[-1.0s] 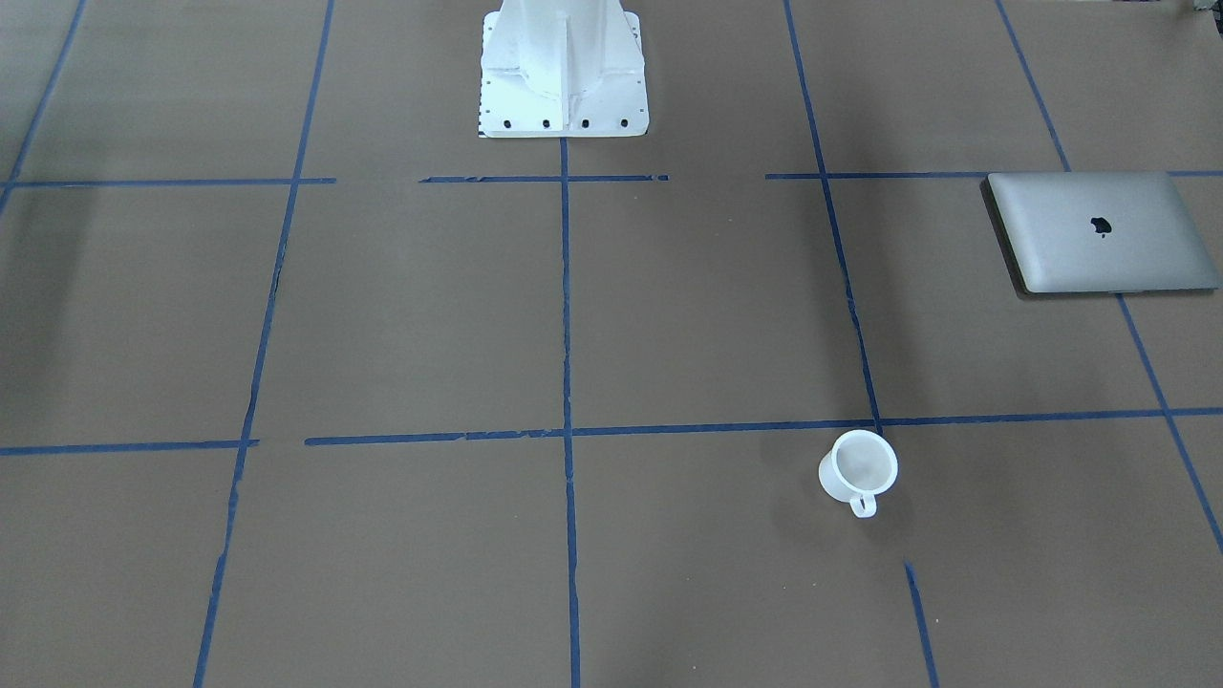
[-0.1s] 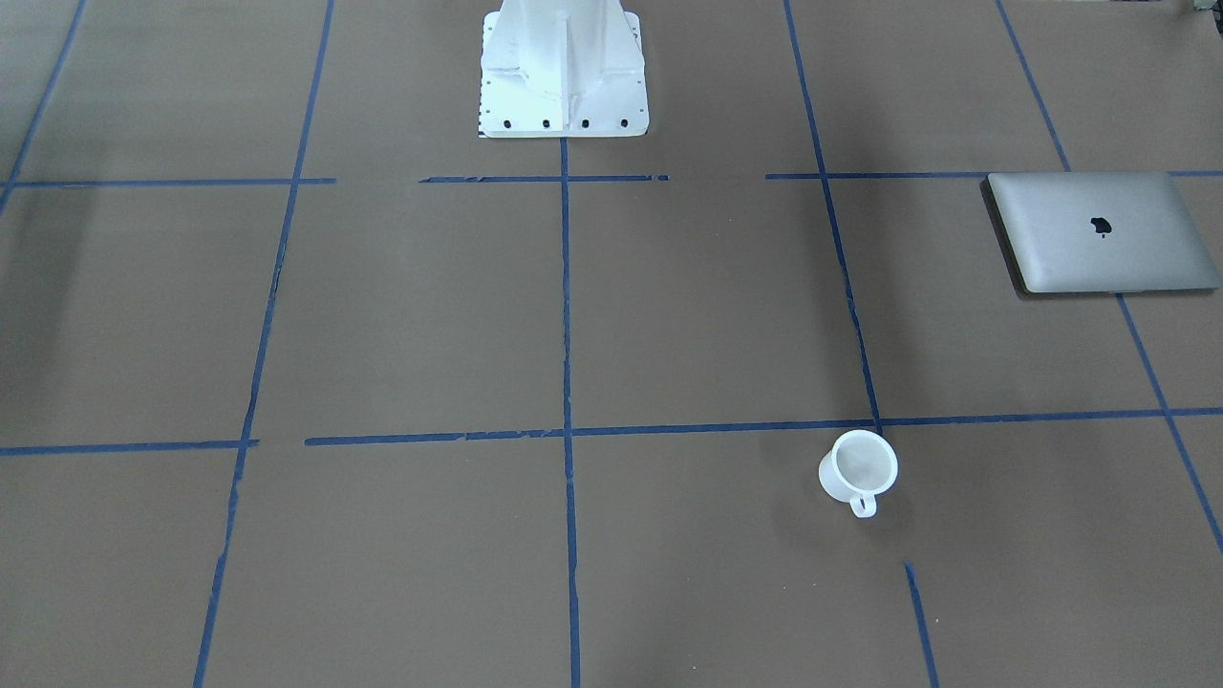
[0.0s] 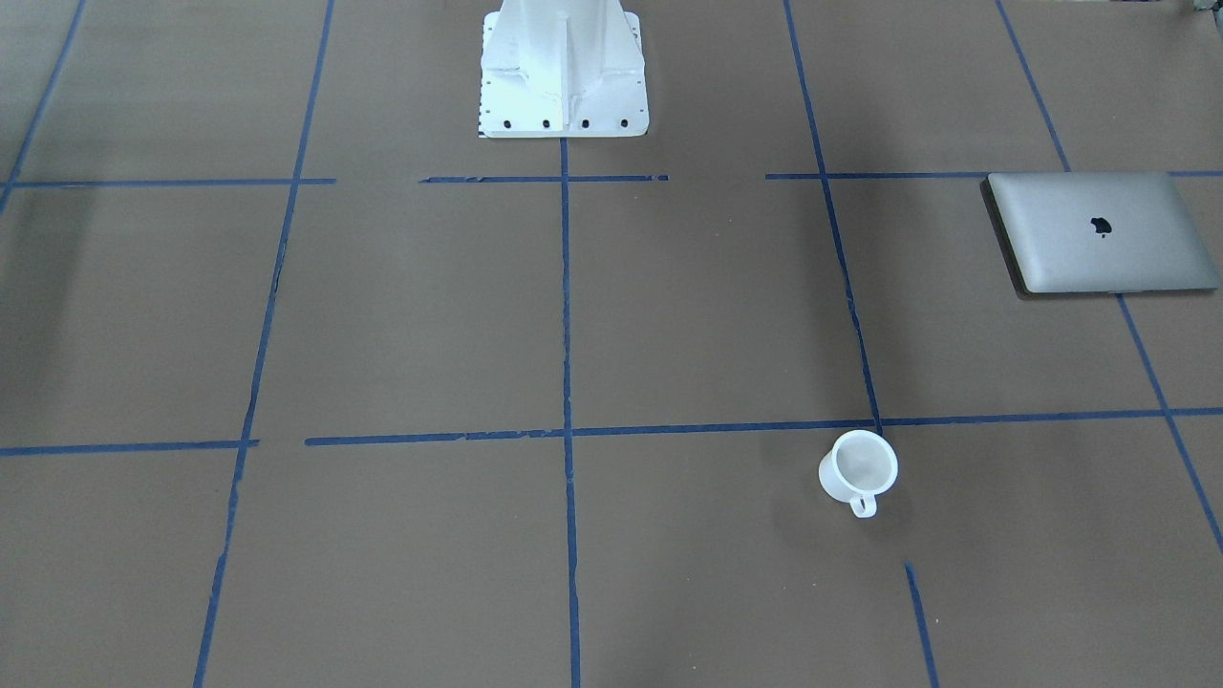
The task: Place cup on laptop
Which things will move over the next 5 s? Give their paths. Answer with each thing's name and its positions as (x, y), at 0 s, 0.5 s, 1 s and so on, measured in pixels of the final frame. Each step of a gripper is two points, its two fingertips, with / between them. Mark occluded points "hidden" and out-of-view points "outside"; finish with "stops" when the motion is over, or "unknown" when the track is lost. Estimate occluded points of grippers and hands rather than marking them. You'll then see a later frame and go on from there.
white cup: (858, 470) (858, 470) (858, 470) (858, 470) (858, 470) (861, 470) (870, 469) (883, 465) (989, 373) (1094, 281) (1173, 213)
black robot gripper: outside (1049, 336)/(1101, 340) (964, 398)/(1016, 403) (881, 461)/(933, 466) (858, 485)/(906, 488) (845, 503)/(888, 504) (861, 503)/(892, 503) (881, 499)/(900, 499) (989, 406)/(1007, 406) (1097, 312)/(1113, 312) (1177, 243)/(1192, 243)

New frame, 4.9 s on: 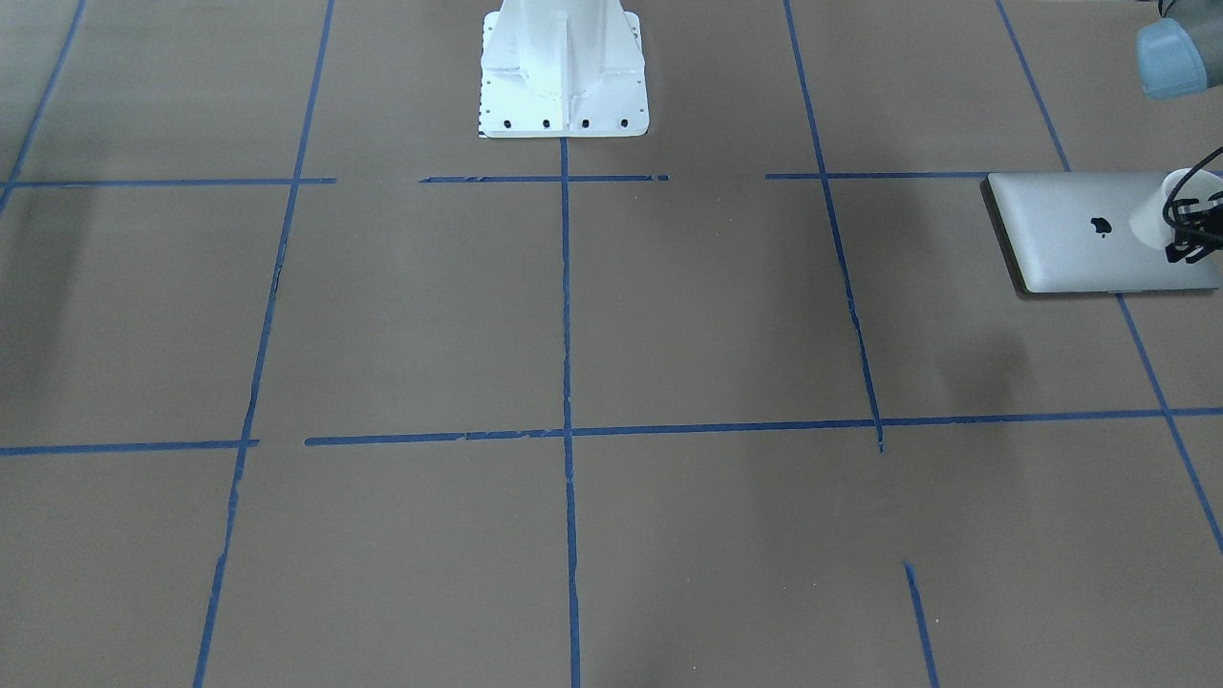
white cup: (1173, 212) (1172, 216) (1167, 220) (1152, 218) (1138, 217) (1127, 216) stops
black robot gripper: (1177, 243)/(1192, 243) (1177, 244)/(1192, 244) (1172, 246)/(1188, 246) (1152, 245)/(1177, 246) (1133, 244)/(1166, 245) (1114, 239)/(1158, 242) (1101, 227)/(1156, 235) outside outside outside outside

